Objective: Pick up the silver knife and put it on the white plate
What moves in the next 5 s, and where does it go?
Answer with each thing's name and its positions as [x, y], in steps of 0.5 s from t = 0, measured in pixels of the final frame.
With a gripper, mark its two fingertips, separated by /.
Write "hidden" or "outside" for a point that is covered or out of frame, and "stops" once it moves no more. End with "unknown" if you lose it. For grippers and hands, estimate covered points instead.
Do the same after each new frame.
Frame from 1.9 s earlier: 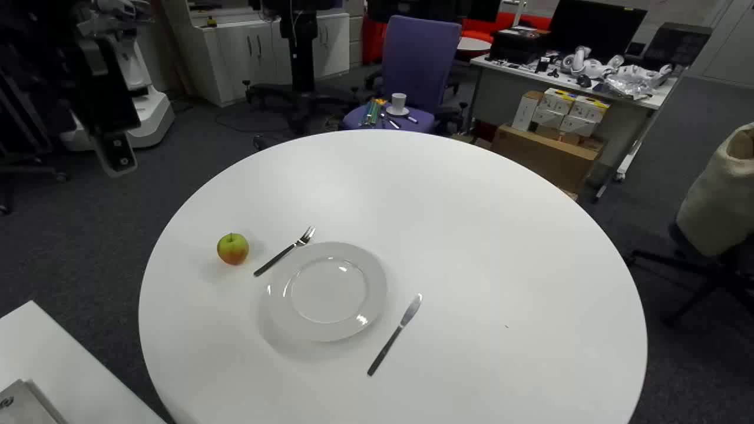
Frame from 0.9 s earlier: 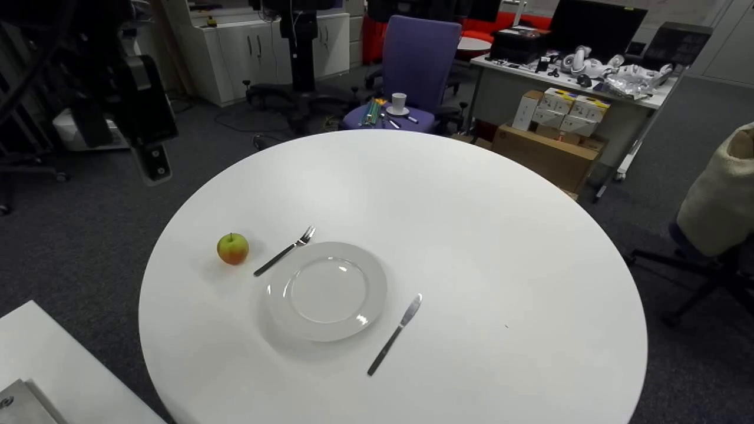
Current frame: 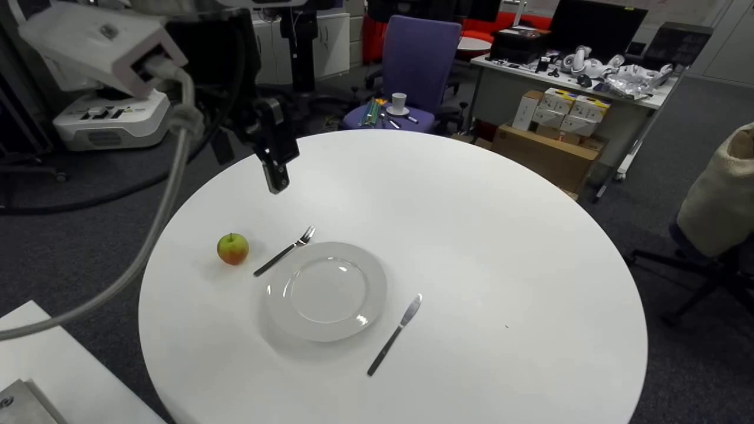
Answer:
gripper: [282, 190]/[231, 165] [320, 231]/[271, 203] [322, 230]/[273, 202] [340, 248]/[297, 221] [372, 282]/[334, 254] [418, 344]/[377, 306] [447, 377]/[396, 335] [451, 368]/[399, 330] [440, 366]/[391, 329] [437, 354]/[393, 322] [438, 356]/[399, 324]

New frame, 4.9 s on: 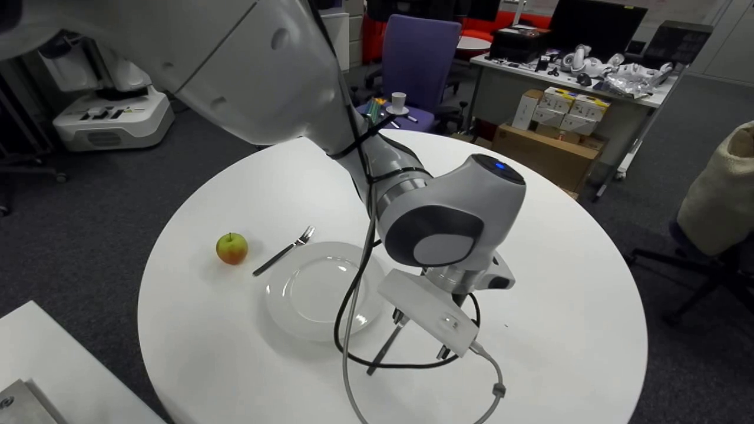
silver table knife: [396, 334] [396, 334] [396, 334] [396, 334] [396, 334] [397, 336] [405, 341] [411, 345] stops
gripper: [439, 357]/[399, 325] [430, 355]/[394, 323] [428, 358]/[392, 327] [428, 356]/[391, 326] [425, 356]/[389, 327] [421, 360]/[389, 335] [421, 356]/[404, 343] [427, 361]/[398, 338] [417, 367]/[390, 338] [416, 368]/[393, 336] [412, 362]/[400, 342]

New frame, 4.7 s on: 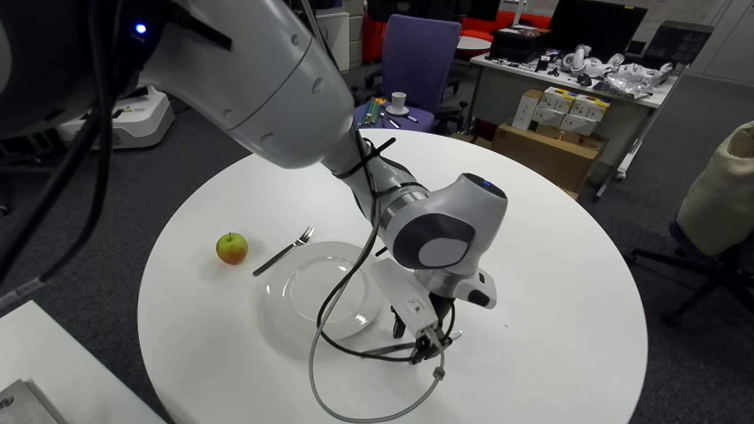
silver table knife: [411, 345] [413, 347] [416, 350] [419, 353] stops
gripper: [413, 364]/[397, 339] [413, 362]/[402, 343] [410, 352]/[408, 349] [415, 357]/[408, 344] [423, 367]/[403, 332] [425, 369]/[405, 330] [439, 368]/[421, 328] [440, 363]/[422, 324] [433, 364]/[417, 325] [425, 367]/[413, 326] [420, 375]/[411, 331]

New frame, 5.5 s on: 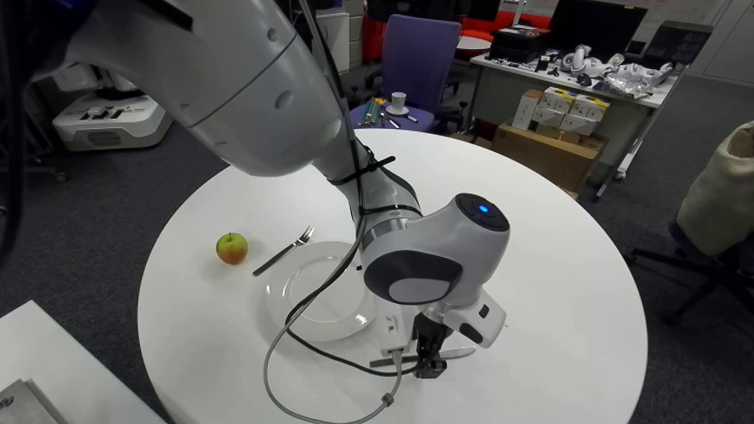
silver table knife: [423, 357] [423, 357] [423, 357] [423, 355] [423, 353] [423, 352] [427, 348] [428, 336] [428, 323] [423, 305] [406, 292]
gripper: [419, 375]/[411, 342] [418, 374]/[411, 344] [417, 364]/[414, 352] [416, 361]/[414, 354] [416, 359]/[415, 354] [416, 358]/[415, 354] [420, 354]/[418, 350] [426, 348]/[424, 343] [425, 331]/[422, 327] [423, 311]/[420, 308] [405, 295]/[402, 292]

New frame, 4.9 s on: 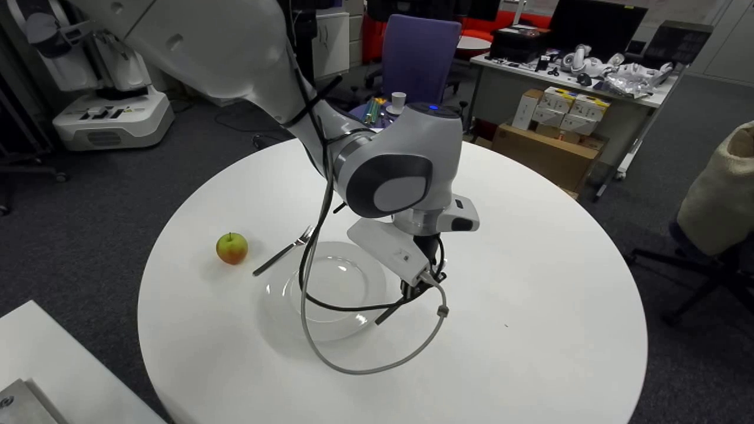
silver table knife: [412, 293] [388, 288] [369, 282] [354, 280] [343, 285] [332, 291] [323, 296] [324, 298] [326, 300] [329, 301] [333, 302]
gripper: [411, 298]/[408, 295] [388, 289]/[385, 287] [370, 286]/[366, 283] [355, 281]/[351, 279] [341, 283]/[338, 281] [330, 293]/[326, 291] [324, 299]/[321, 297] [325, 300]/[322, 298] [327, 305]/[324, 303] [331, 308]/[328, 306] [335, 308]/[332, 306]

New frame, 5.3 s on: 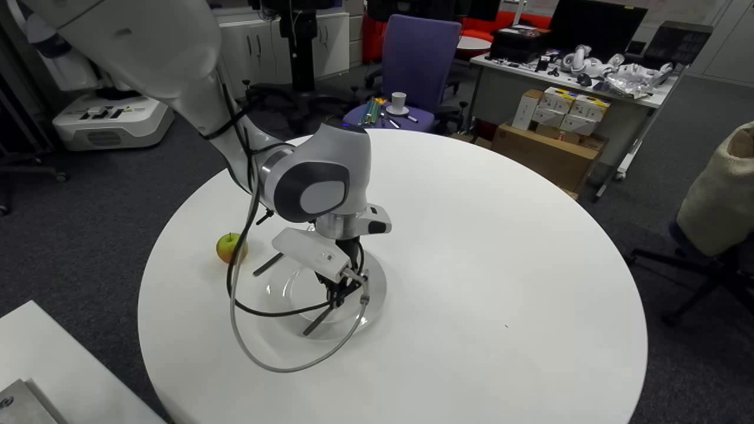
gripper: [338, 305]/[334, 304] [336, 303]/[333, 301] [336, 303]/[333, 302] [343, 301]/[340, 299] [344, 300]/[341, 299] [344, 301]/[340, 298] [354, 306]/[330, 294] [365, 296]/[331, 280] [370, 281]/[336, 266] [358, 283]/[322, 262] [356, 285]/[320, 264]

